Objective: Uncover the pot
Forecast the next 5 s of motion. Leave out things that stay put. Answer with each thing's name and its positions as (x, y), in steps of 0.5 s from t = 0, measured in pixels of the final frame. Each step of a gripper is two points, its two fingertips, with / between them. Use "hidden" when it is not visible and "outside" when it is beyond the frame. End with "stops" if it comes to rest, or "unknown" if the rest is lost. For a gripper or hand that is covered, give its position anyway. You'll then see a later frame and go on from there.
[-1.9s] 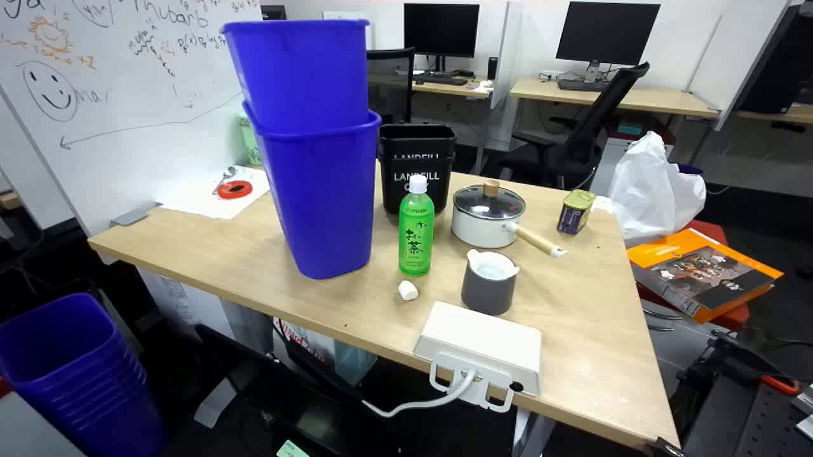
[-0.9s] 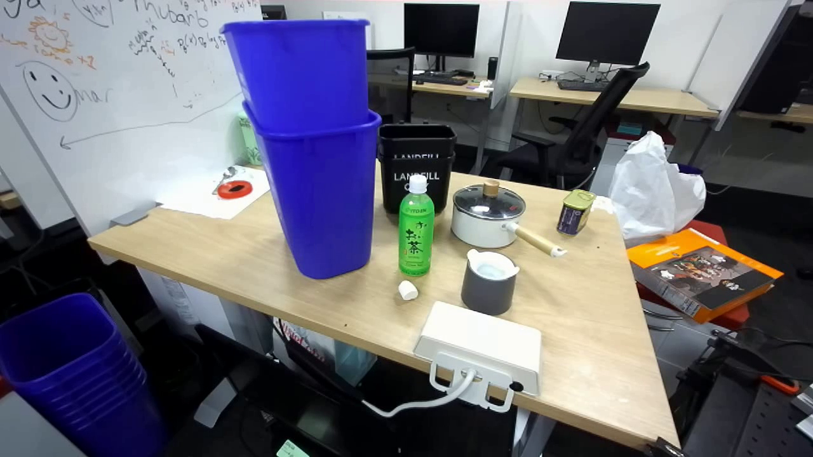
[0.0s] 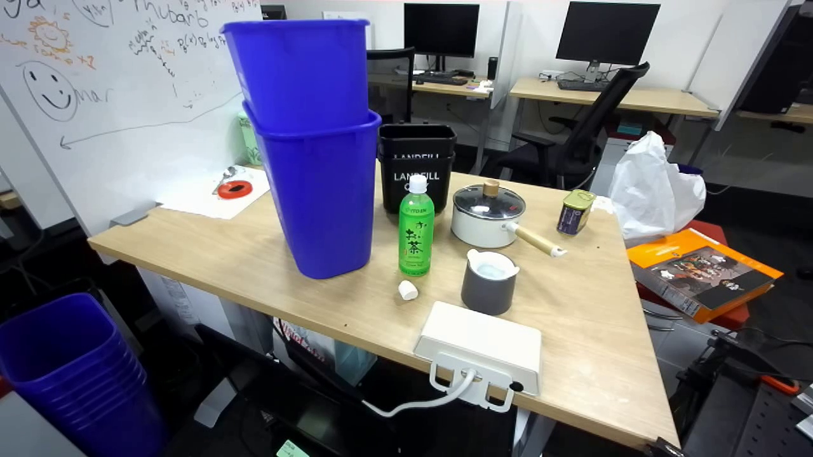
black robot gripper: outside (749, 55)/(789, 39) (667, 103)/(705, 86) (664, 103)/(701, 86) (659, 111)/(694, 96) (602, 139)/(637, 127) (568, 156)/(601, 147) (553, 165)/(585, 157) (537, 173)/(567, 167) (517, 179)/(545, 172) (496, 185)/(522, 178)

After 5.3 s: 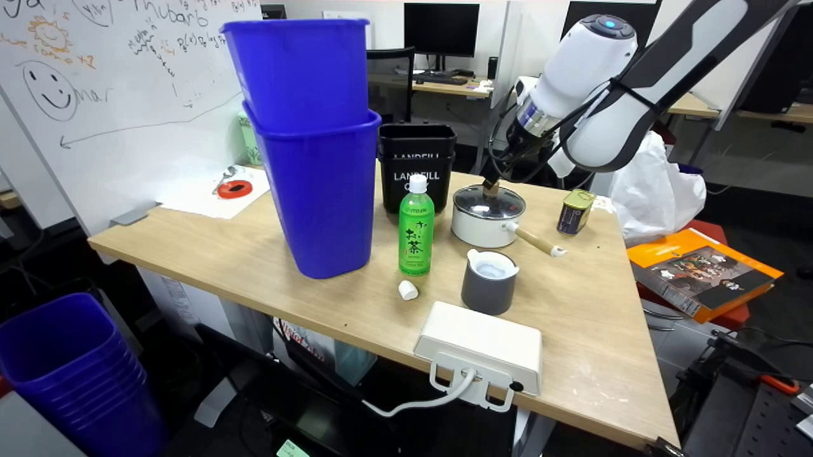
glass pot lid with wooden knob: (489, 202) (489, 202) (489, 202) (488, 201) (487, 191) (501, 159) (544, 144) (587, 166) (652, 209) (648, 248) (617, 287)
black robot gripper: (485, 188)/(511, 182) (483, 190)/(504, 184) (482, 192)/(498, 186) (484, 191)/(494, 185) (483, 180)/(494, 175) (495, 148)/(506, 142) (536, 132)/(547, 126) (578, 155)/(590, 148) (638, 196)/(652, 189) (634, 233)/(648, 227) (602, 270)/(617, 263)

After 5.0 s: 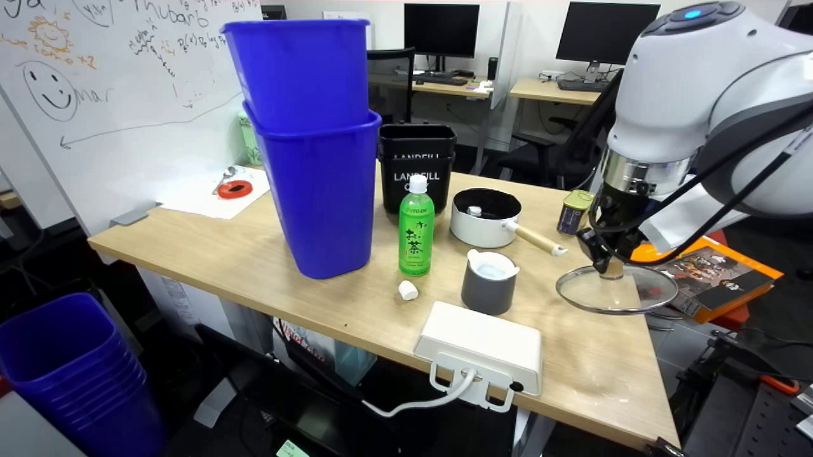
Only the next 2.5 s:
glass pot lid with wooden knob: (617, 287) (588, 312) (582, 311) (592, 318) (593, 325) (587, 331)
black robot gripper: (602, 270)/(617, 263) (576, 294)/(591, 285) (570, 294)/(586, 286) (579, 303)/(595, 294) (582, 310)/(597, 301) (581, 313)/(600, 302)

